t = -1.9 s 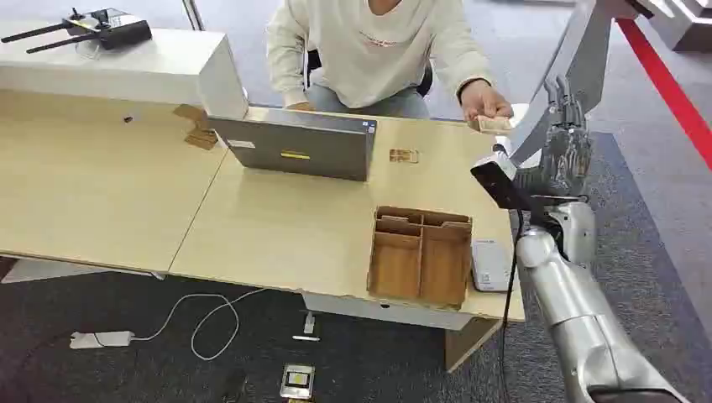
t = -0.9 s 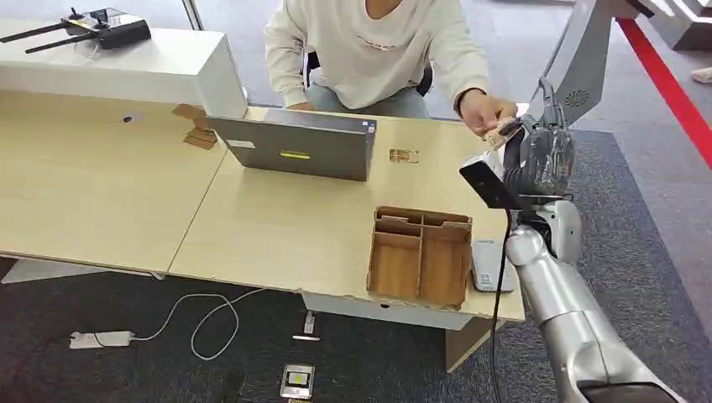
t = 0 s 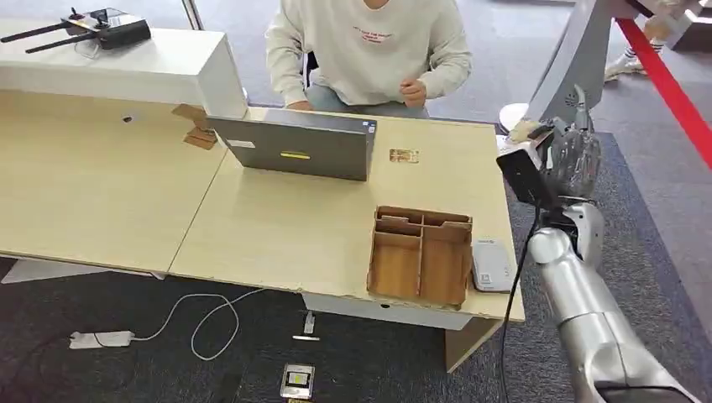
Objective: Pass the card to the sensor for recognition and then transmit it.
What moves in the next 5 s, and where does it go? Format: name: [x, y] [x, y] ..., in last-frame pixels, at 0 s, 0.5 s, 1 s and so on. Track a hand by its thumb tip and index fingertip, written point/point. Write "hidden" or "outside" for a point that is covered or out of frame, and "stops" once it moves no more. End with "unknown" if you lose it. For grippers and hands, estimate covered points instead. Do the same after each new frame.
beige printed card: [526, 132] [544, 151] [538, 176] hidden hidden hidden hidden hidden hidden hidden hidden
robot hand: [538, 141]/[531, 136] [556, 155]/[551, 148] [551, 178]/[547, 168] [546, 198]/[543, 188] [536, 213]/[534, 205] [520, 224]/[518, 215] [503, 234]/[502, 226] [494, 242]/[494, 234] [497, 246]/[497, 239] [501, 239]/[501, 231] [505, 229]/[505, 220]
human hand on the left: [311, 108]/[305, 115] [349, 109]/[346, 116] stops
human hand on the right: [402, 85]/[402, 91] [388, 111]/[395, 116] stops

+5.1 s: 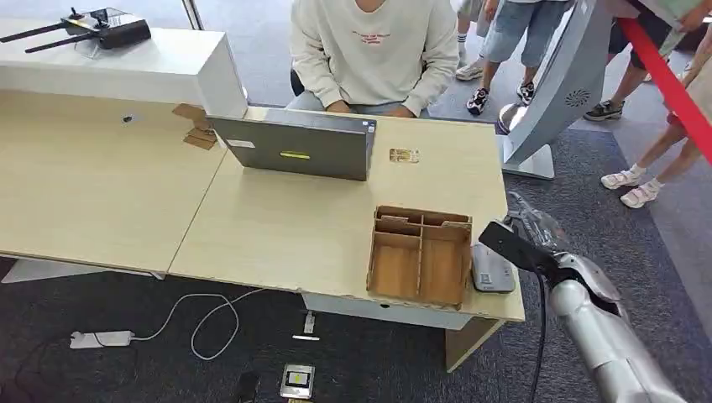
beige printed card: hidden [515, 183] [489, 150] [461, 145] [457, 141] [454, 137] [438, 139] [422, 140] [409, 141] stops
robot hand: [506, 227]/[506, 218] [521, 184]/[518, 175] [501, 159]/[496, 154] [473, 149]/[467, 140] [467, 156]/[471, 124] [462, 163]/[475, 108] [477, 169]/[501, 113] [492, 175]/[527, 118] [507, 182]/[550, 125] [516, 194]/[551, 137] [489, 216]/[517, 153]
human hand on the left: [353, 111]/[348, 116] [352, 110]/[347, 116] [352, 110]/[347, 116] [352, 110]/[347, 116] [352, 110]/[347, 116] [352, 110]/[347, 116] [352, 111]/[347, 116] [352, 111]/[347, 116] [352, 112]/[347, 116] [343, 112]/[338, 116] [319, 108]/[312, 114]
human hand on the right: [388, 114]/[395, 118] [461, 116]/[454, 129] [481, 135]/[492, 146] [455, 136]/[465, 139] [452, 134]/[462, 137] [449, 131]/[459, 135] [432, 125]/[441, 129] [415, 119]/[422, 124] [402, 115]/[407, 119] outside outside

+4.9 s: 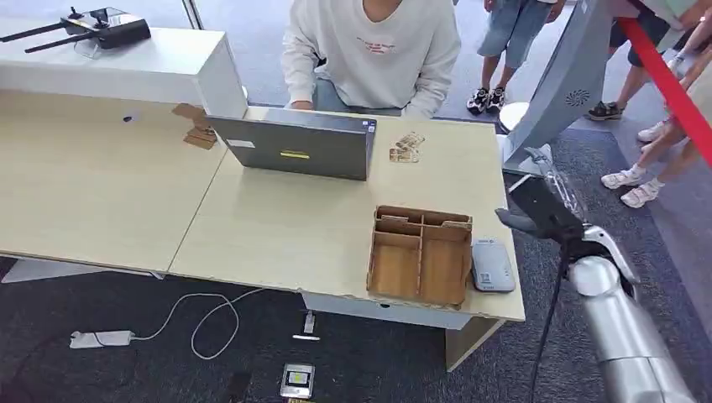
robot hand: [496, 212]/[527, 149] [462, 234]/[477, 170] [452, 234]/[466, 170] [452, 229]/[469, 166] [450, 234]/[463, 175] [450, 238]/[458, 181] [451, 241]/[453, 187] [451, 243]/[451, 189] [453, 241]/[453, 196] [459, 231]/[455, 219] [464, 218]/[458, 205]
human hand on the left: [313, 108]/[306, 114] [343, 110]/[337, 116] [355, 107]/[350, 114] [366, 107]/[362, 115] outside outside outside outside outside outside outside
human hand on the right: outside [376, 114]/[383, 118] [360, 111]/[366, 116] [377, 111]/[384, 117] [390, 113]/[398, 117] outside outside outside outside outside outside

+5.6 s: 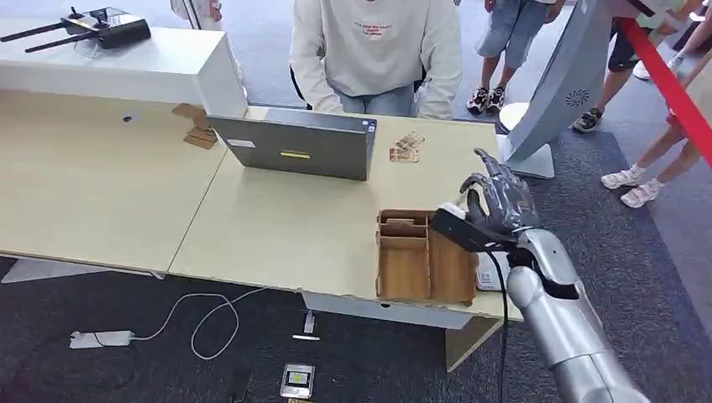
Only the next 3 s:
beige printed card: [463, 201] [442, 177] [422, 152] [405, 144] [406, 144] [413, 136] [413, 136]
robot hand: [469, 201]/[462, 189] [451, 176]/[444, 165] [433, 150]/[426, 140] [415, 147]/[406, 134] [414, 156]/[408, 130] [446, 144]/[456, 89] [535, 132]/[572, 67]
human hand on the right: outside outside [412, 126]/[419, 136] [398, 140]/[409, 144] [399, 142]/[410, 148] [412, 130]/[421, 137] [417, 128]/[424, 134]

